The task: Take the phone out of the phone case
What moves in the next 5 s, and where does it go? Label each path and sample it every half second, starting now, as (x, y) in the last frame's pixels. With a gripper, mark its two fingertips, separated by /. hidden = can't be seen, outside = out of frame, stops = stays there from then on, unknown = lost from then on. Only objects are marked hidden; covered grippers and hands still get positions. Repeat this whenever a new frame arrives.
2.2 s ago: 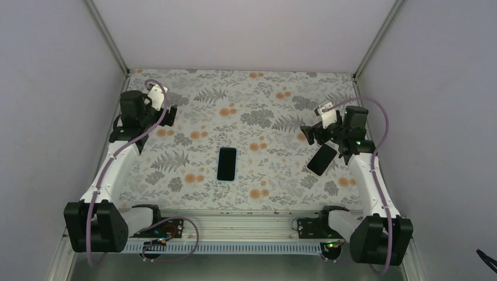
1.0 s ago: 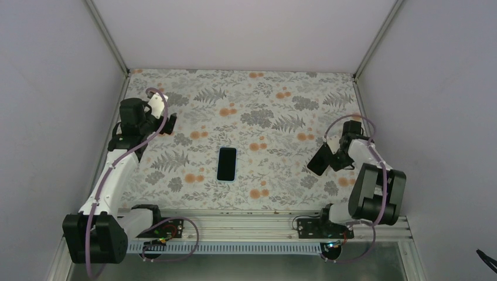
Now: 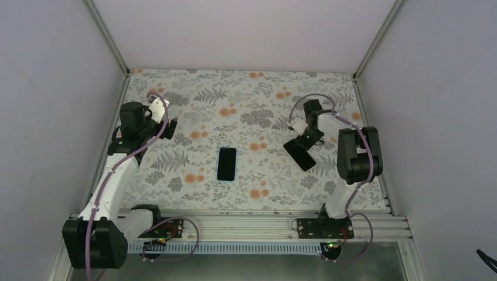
black phone: (300, 154) (293, 162) (293, 169) (295, 174) (296, 173) (267, 160) (256, 154) (250, 150) (246, 150) stops
beige phone case: (300, 154) (293, 162) (293, 169) (295, 174) (296, 173) (267, 160) (256, 154) (250, 150) (246, 150) stops
phone in light blue case: (227, 164) (227, 164) (227, 164) (227, 164) (227, 164) (227, 164) (226, 164) (226, 164) (224, 167) (223, 173) (223, 173)
robot's right gripper: (303, 146)/(303, 145) (271, 152)/(272, 152) (280, 181)/(280, 181) (308, 177)/(308, 176) (314, 177)/(314, 177) (289, 162)/(289, 162) (272, 150)/(273, 149) (262, 138)/(262, 138) (239, 132)/(240, 130) (244, 145)/(255, 126) (244, 168)/(253, 149)

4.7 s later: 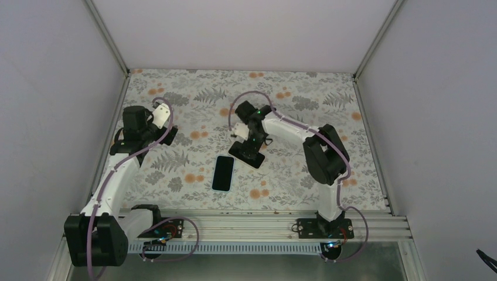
black phone: (246, 154) (246, 154) (248, 153) (249, 153) (249, 151) (242, 142) (232, 133) (223, 129) (224, 131) (227, 128) (229, 130)
beige phone case: (246, 154) (246, 154) (248, 153) (249, 153) (249, 151) (242, 142) (232, 133) (223, 129) (224, 131) (227, 128) (229, 130)
robot's left gripper: (153, 114)/(176, 127) (154, 115)/(176, 128) (154, 116)/(176, 128) (156, 117)/(178, 130) (171, 118)/(189, 130) (202, 125)/(213, 133) (213, 127)/(221, 131) (218, 127)/(222, 129) (219, 130)/(219, 130) (219, 125)/(220, 126) (223, 129)/(223, 131)
robot's right gripper: (247, 157)/(257, 139) (243, 168)/(253, 148) (245, 163)/(255, 143) (249, 162)/(258, 144) (251, 160)/(258, 145) (244, 152)/(252, 136) (232, 138)/(240, 121) (223, 136)/(231, 119) (224, 142)/(233, 121) (251, 135)/(259, 115) (249, 140)/(256, 121)

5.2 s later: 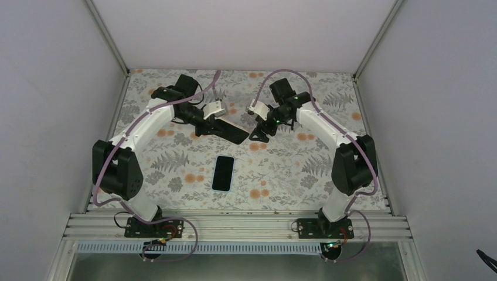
black phone: (230, 131) (230, 131) (231, 133) (232, 134) (232, 135) (231, 134) (231, 134) (232, 134) (232, 136) (235, 143) (235, 142)
beige phone case: (230, 131) (230, 131) (231, 133) (232, 134) (232, 135) (231, 134) (231, 134) (232, 134) (232, 136) (235, 143) (235, 142)
robot's left gripper: (225, 131)/(225, 132) (225, 130)/(225, 132) (227, 134)/(227, 136) (227, 134)/(227, 136) (227, 134)/(227, 136) (227, 134)/(227, 135) (226, 134)/(226, 135) (227, 133)/(227, 135) (227, 133)/(227, 135) (229, 141)/(229, 143) (230, 141)/(230, 143)
robot's right gripper: (250, 138)/(257, 120) (251, 137)/(258, 119) (251, 132)/(257, 114) (258, 136)/(264, 118) (253, 140)/(259, 122) (252, 138)/(258, 121) (252, 138)/(258, 121) (253, 136)/(259, 119) (254, 135)/(260, 118) (257, 132)/(263, 114) (258, 148)/(261, 129)

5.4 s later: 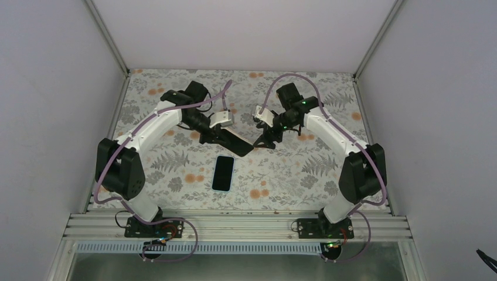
robot's right gripper: (254, 146)/(258, 127) (254, 145)/(258, 127) (249, 145)/(254, 128) (238, 143)/(242, 125) (224, 139)/(226, 122) (249, 147)/(252, 128) (256, 140)/(260, 122) (256, 140)/(260, 123) (256, 142)/(259, 125) (249, 141)/(252, 126) (236, 147)/(237, 131)

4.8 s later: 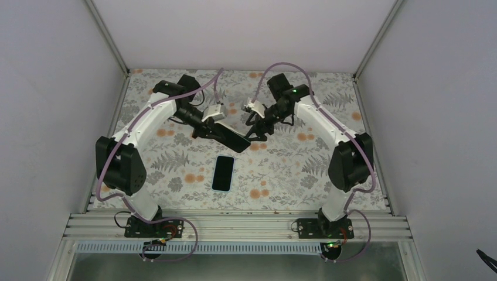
black phone: (231, 137) (225, 142) (235, 123) (263, 81) (268, 68) (266, 68) (266, 68) (266, 66) (266, 63) (266, 61) (266, 58)
beige phone case: (231, 137) (225, 142) (235, 123) (263, 81) (269, 68) (267, 68) (267, 68) (267, 66) (267, 63) (267, 61) (268, 59)
robot's left gripper: (226, 137)/(225, 139) (219, 143)/(219, 145) (225, 94)/(230, 115) (250, 88)/(261, 111) (255, 78)/(272, 96) (253, 73)/(271, 89) (255, 76)/(273, 92) (255, 71)/(273, 86) (250, 73)/(262, 81) (255, 73)/(260, 76) (259, 73)/(260, 73)
robot's right gripper: (244, 140)/(246, 125) (231, 149)/(231, 142) (245, 126)/(245, 125) (276, 87)/(277, 87) (271, 79)/(272, 79) (270, 80)/(272, 80) (269, 80)/(270, 80) (271, 77)/(273, 77) (266, 77)/(267, 77) (264, 74)/(265, 74) (266, 72)/(267, 72)

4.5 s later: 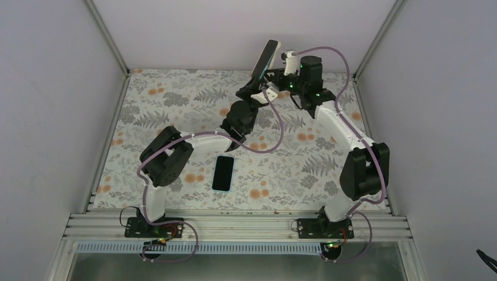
black phone: (266, 61) (265, 58) (234, 54) (216, 78) (200, 106) (187, 127) stops
beige phone case: (267, 61) (269, 60) (289, 69) (288, 86) (283, 104) (278, 115) (277, 117) (277, 120) stops
robot's left gripper: (256, 73)/(260, 75) (259, 73)/(260, 74) (233, 72)/(234, 73) (210, 82)/(211, 83) (190, 112)/(191, 113) (186, 129)/(186, 130) (186, 133)/(187, 135) (187, 139)/(189, 146) (192, 127)/(199, 142) (213, 143)/(213, 143) (221, 152)/(221, 152)
robot's right gripper: (265, 73)/(266, 73) (267, 72)/(268, 72) (292, 80)/(294, 80) (295, 95)/(297, 95) (292, 113)/(293, 113) (286, 122)/(287, 121) (284, 123)/(285, 123) (284, 124)/(285, 123) (286, 122)/(298, 120) (259, 158)/(259, 157) (234, 194)/(234, 194)

